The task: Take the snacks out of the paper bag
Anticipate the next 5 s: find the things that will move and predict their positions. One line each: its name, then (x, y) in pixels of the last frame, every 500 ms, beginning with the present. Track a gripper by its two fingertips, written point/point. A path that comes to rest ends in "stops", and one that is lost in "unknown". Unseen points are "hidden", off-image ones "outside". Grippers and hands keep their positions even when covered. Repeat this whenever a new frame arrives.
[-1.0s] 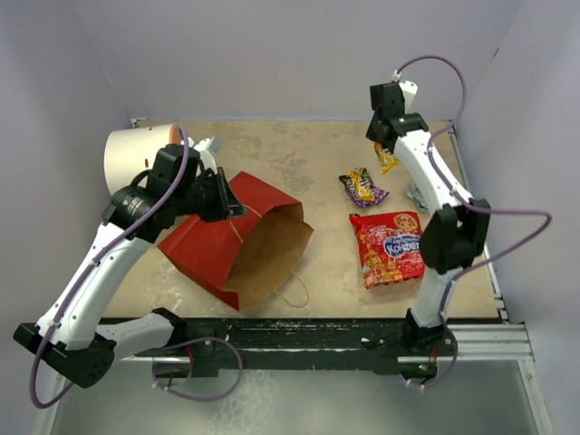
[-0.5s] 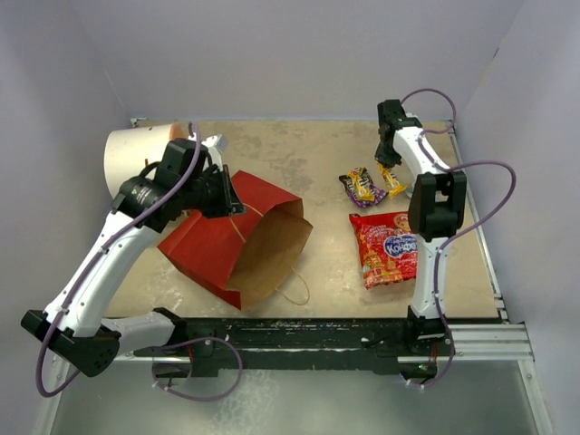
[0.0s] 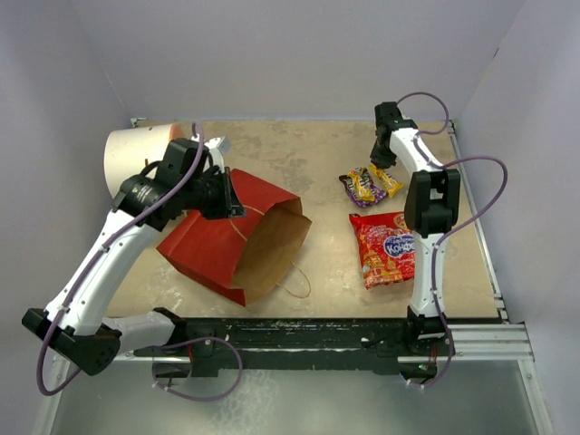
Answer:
red paper bag: (236, 237) (228, 248) (225, 253) (225, 253) (224, 253) (222, 254) (209, 255) (206, 255) (251, 227) (254, 239) (252, 242)
robot's left gripper: (245, 213)/(245, 213) (224, 229)/(224, 229) (219, 233)/(219, 233) (219, 234)/(219, 234) (220, 227)/(220, 227) (217, 230)/(217, 230) (223, 228)/(223, 228) (233, 225)/(233, 225) (263, 205)/(263, 205) (259, 210)/(259, 210) (260, 213)/(260, 213)
robot's right gripper: (379, 167)/(382, 168) (372, 161)/(392, 168) (318, 209)/(340, 209) (239, 298)/(249, 260) (213, 303)/(212, 268) (219, 262)/(218, 237) (201, 256)/(196, 231) (192, 255)/(189, 231) (268, 223)/(278, 200) (243, 244)/(246, 217) (227, 240)/(229, 216)

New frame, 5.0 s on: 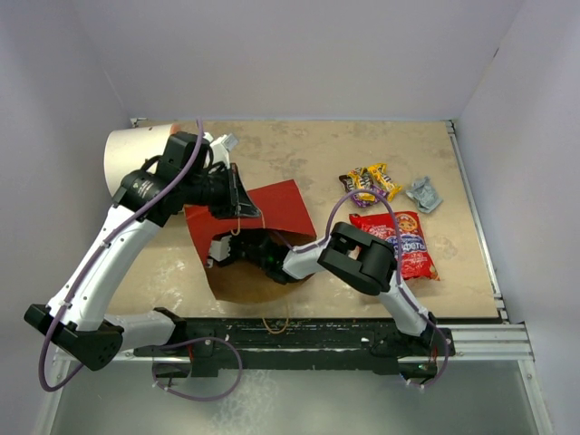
red paper bag: (252, 242) (256, 234) (257, 237) (251, 232) (251, 230) (251, 230) (252, 230) (261, 231) (311, 207) (292, 205) (288, 207)
dark purple candy packet: hidden hidden hidden (268, 239) (340, 156) (355, 143) (381, 179) (377, 177) stops
robot's left gripper: (259, 213)/(259, 213) (252, 215)/(252, 215) (254, 206)/(254, 206) (254, 202)/(254, 202) (252, 203)/(252, 203) (255, 206)/(255, 206) (258, 204)/(258, 204) (274, 180)/(274, 180) (286, 150)/(286, 150) (236, 181)/(236, 181) (211, 184)/(236, 171)
robot's right gripper: (228, 239)/(230, 216) (235, 229)/(235, 225) (243, 266)/(243, 265) (269, 242)/(269, 242) (347, 137)/(347, 137) (376, 153)/(376, 153) (370, 164)/(372, 163) (364, 161)/(394, 154) (379, 142)/(415, 141) (379, 135)/(416, 133) (382, 132)/(420, 132)

